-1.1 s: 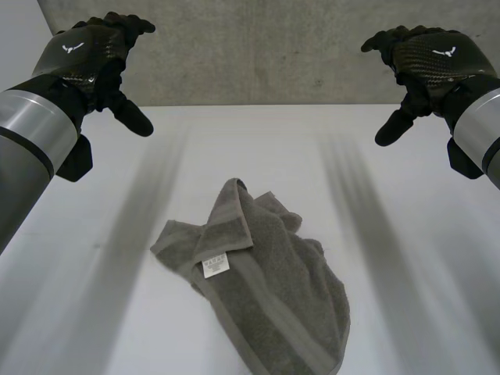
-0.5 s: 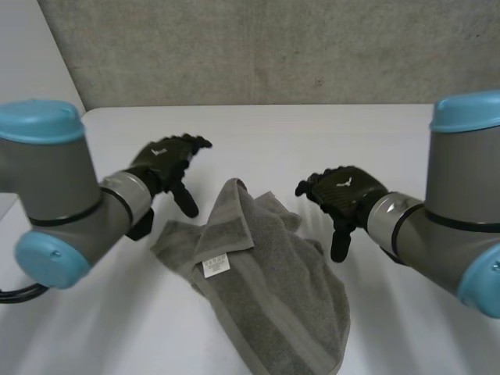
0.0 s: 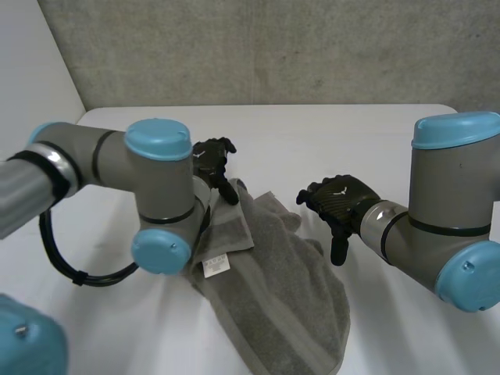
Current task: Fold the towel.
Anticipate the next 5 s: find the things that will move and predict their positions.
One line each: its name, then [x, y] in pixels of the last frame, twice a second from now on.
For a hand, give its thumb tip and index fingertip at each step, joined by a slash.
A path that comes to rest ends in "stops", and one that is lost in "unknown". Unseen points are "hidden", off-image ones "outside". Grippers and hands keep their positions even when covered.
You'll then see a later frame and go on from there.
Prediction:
gray towel: [266, 277] [261, 272] [232, 273] [205, 272] [192, 273] [194, 277] [192, 260] [229, 139] [270, 160] [278, 224] [273, 227]
left robot hand: [234, 202]/[234, 151] [217, 192]/[219, 160] [211, 221]/[225, 188] [190, 223]/[209, 187] [168, 204]/[184, 165] [173, 211]/[190, 174] [162, 186]/[176, 152] [158, 108]/[169, 78] [176, 193]/[197, 141] [182, 282]/[208, 217] [175, 291]/[196, 230]
right robot hand: [337, 262]/[298, 201] [341, 254]/[302, 193] [292, 236]/[240, 176] [268, 223]/[213, 163] [291, 246]/[244, 189] [299, 285]/[259, 237] [277, 243]/[255, 215] [339, 111]/[328, 90] [372, 165]/[357, 147] [360, 259]/[340, 234] [349, 277]/[329, 236]

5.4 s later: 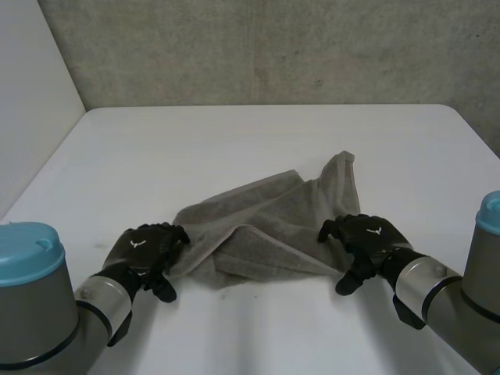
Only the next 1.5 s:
gray towel: [270, 229] [271, 223] [273, 217] [273, 214]
left robot hand: [170, 298]/[186, 240] [172, 274]/[187, 229] [174, 250]/[189, 218] [176, 236]/[190, 211]
right robot hand: [341, 291]/[321, 238] [343, 269]/[325, 230] [344, 247]/[328, 222] [345, 234]/[330, 217]

